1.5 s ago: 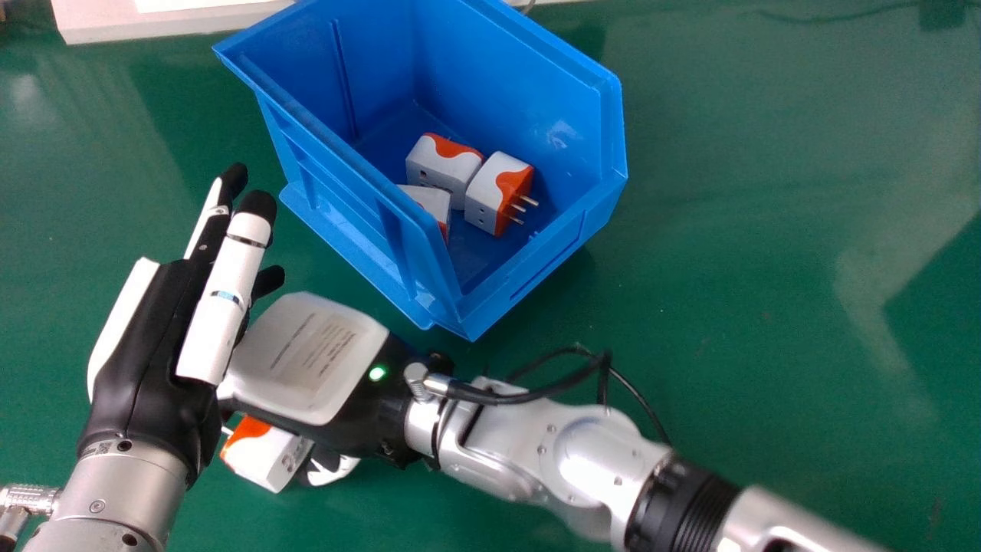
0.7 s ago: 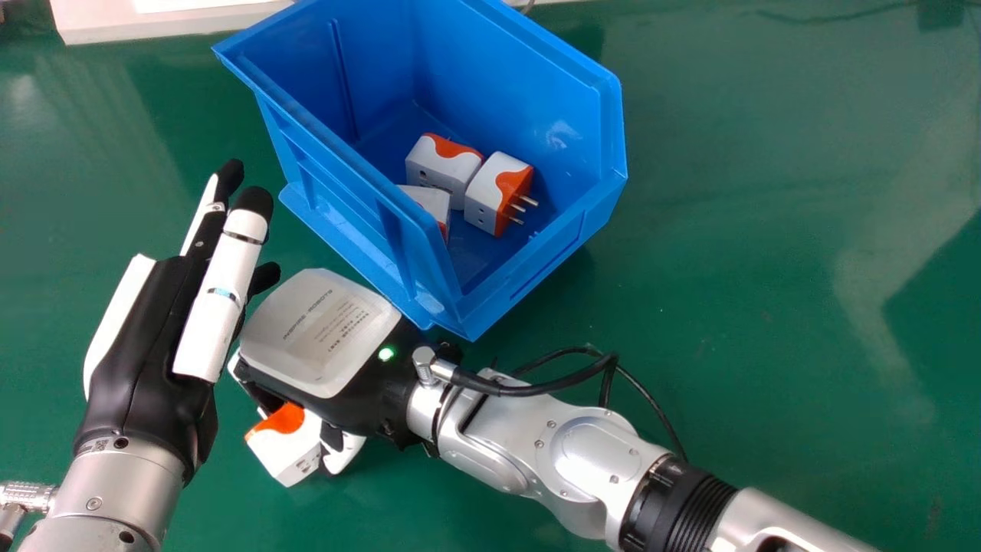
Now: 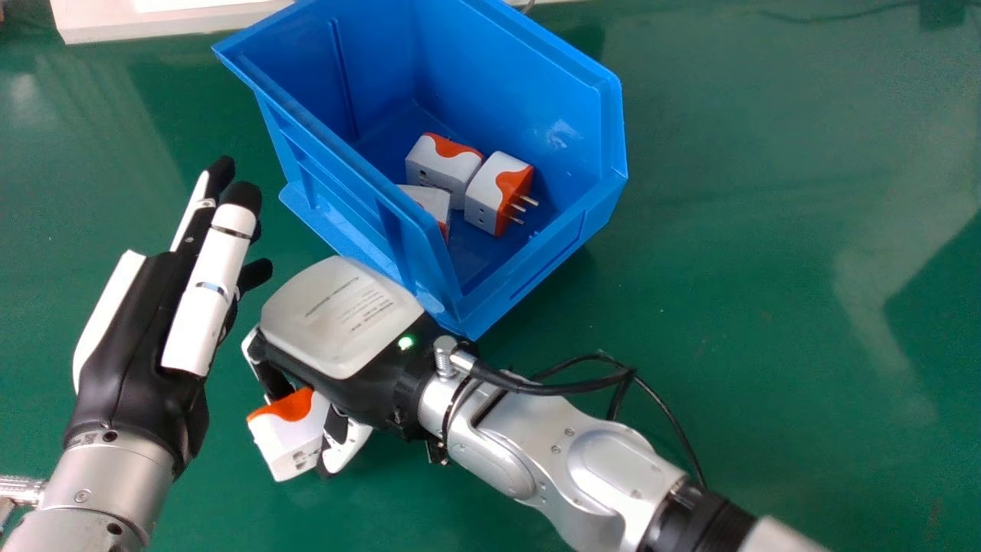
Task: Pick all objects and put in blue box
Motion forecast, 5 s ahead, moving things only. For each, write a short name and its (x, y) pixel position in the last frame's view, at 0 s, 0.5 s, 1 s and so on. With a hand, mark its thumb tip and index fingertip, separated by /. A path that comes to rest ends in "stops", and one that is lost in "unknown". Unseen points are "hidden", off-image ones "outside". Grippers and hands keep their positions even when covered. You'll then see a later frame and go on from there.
white and orange plug adapter: (291, 434) (330, 442) (369, 449) (389, 498) (357, 520) stops
left robot hand: (245, 190)/(225, 163) (235, 187)/(216, 162) (224, 184)/(207, 161) (213, 189)/(196, 169) (207, 187)/(190, 164) (212, 189)/(195, 164) (217, 184)/(199, 159) (220, 183)/(202, 159) (222, 182)/(203, 157) (225, 180)/(206, 154) (228, 174)/(208, 148)
right robot hand: (325, 468)/(273, 394) (357, 480)/(310, 402) (389, 492)/(346, 409) (454, 480)/(437, 385) (537, 454)/(521, 356) (518, 477)/(501, 365) (473, 529)/(452, 420) (451, 550)/(398, 469) (417, 550)/(322, 461) (355, 531)/(257, 404) (369, 547)/(243, 440)

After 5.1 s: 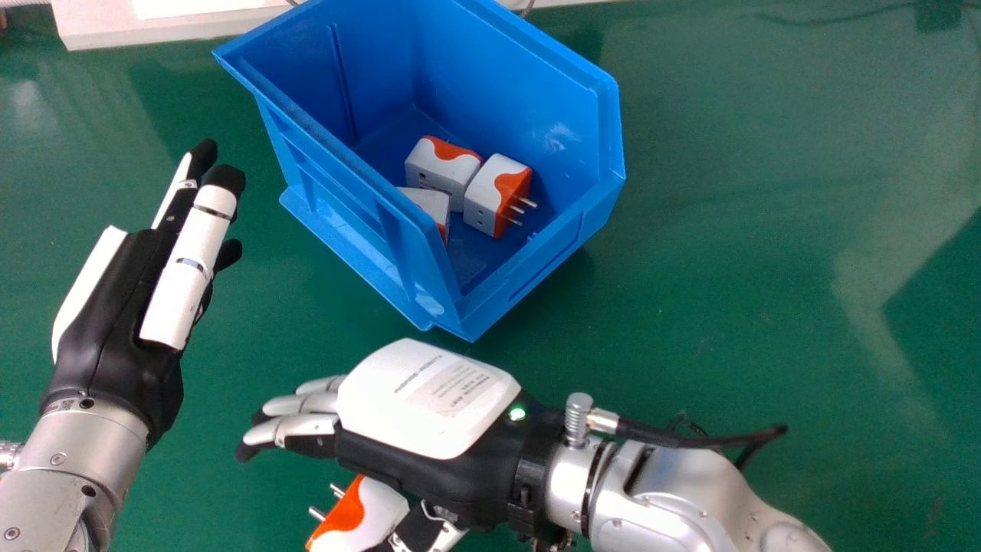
white and orange plug adapter: (357, 520) (357, 520) (357, 520) (357, 520) (358, 519) (363, 517) (362, 516) (355, 509) (365, 485) (420, 474) (517, 458)
left robot hand: (228, 173)/(208, 147) (233, 165)/(214, 140) (236, 158)/(218, 133) (242, 154)/(223, 129) (245, 150)/(227, 125) (245, 146)/(225, 122) (245, 143)/(223, 118) (242, 143)/(222, 117) (239, 144)/(218, 118) (227, 146)/(212, 121) (210, 140)/(199, 118)
right robot hand: (376, 550)/(242, 452) (393, 550)/(265, 471) (408, 550)/(285, 488) (406, 550)/(283, 502) (404, 550)/(293, 504) (395, 548)/(318, 492) (396, 548)/(333, 496) (387, 542)/(333, 479) (398, 520)/(348, 445) (452, 515)/(405, 431) (541, 508)/(507, 416)

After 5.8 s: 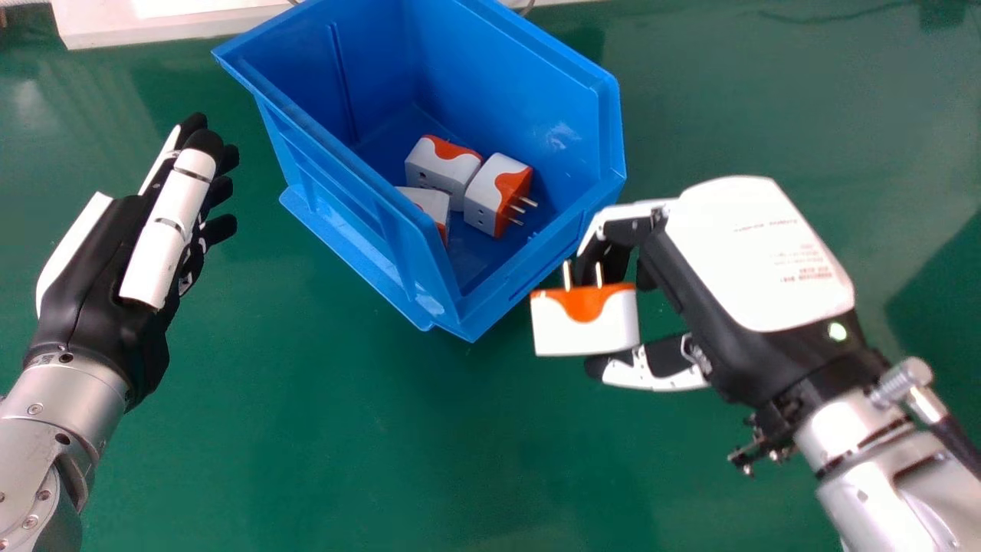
white and orange plug adapter: (584, 319) (542, 245) (498, 177) (451, 141) (438, 136) (463, 136) (483, 136) stops
left robot hand: (205, 138)/(198, 120) (205, 149)/(197, 130) (202, 161)/(194, 140) (196, 174)/(187, 151) (195, 182)/(190, 159) (196, 179)/(193, 156) (198, 175)/(195, 152) (200, 170)/(194, 147) (197, 167)/(189, 144) (191, 172)/(181, 149) (187, 185)/(170, 157)
right robot hand: (593, 368)/(584, 278) (553, 293)/(545, 203) (511, 223)/(502, 136) (466, 183)/(450, 102) (452, 178)/(438, 98) (458, 176)/(427, 50) (460, 173)/(419, 9) (455, 174)/(439, 0) (502, 226)/(535, 0) (582, 294)/(667, 57) (674, 347)/(796, 167)

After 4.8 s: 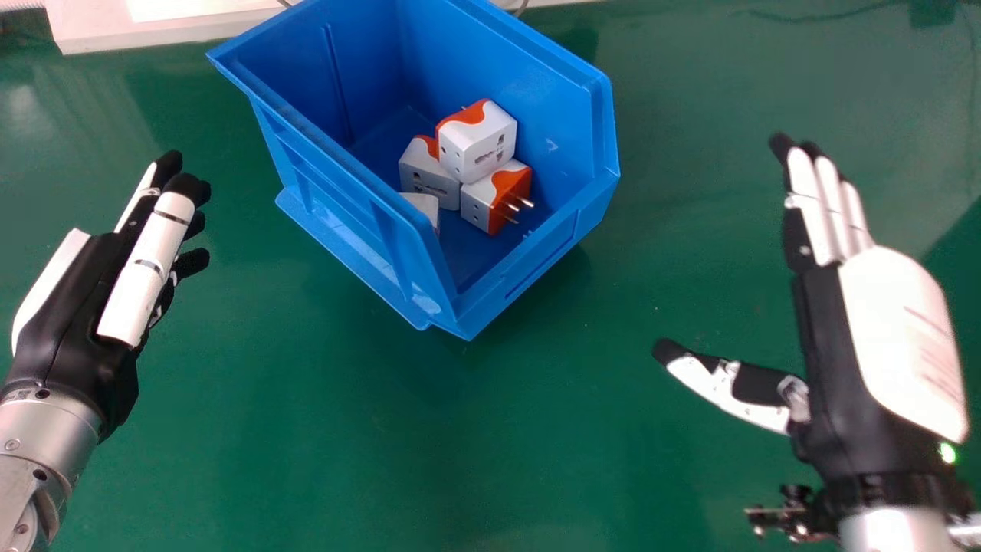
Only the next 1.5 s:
left robot hand: (186, 181)/(173, 158) (189, 190)/(164, 155) (184, 218)/(164, 166) (169, 227)/(155, 175)
right robot hand: (661, 350)/(779, 143) (693, 343)/(823, 202) (765, 281)/(808, 202) (774, 310)/(806, 236)

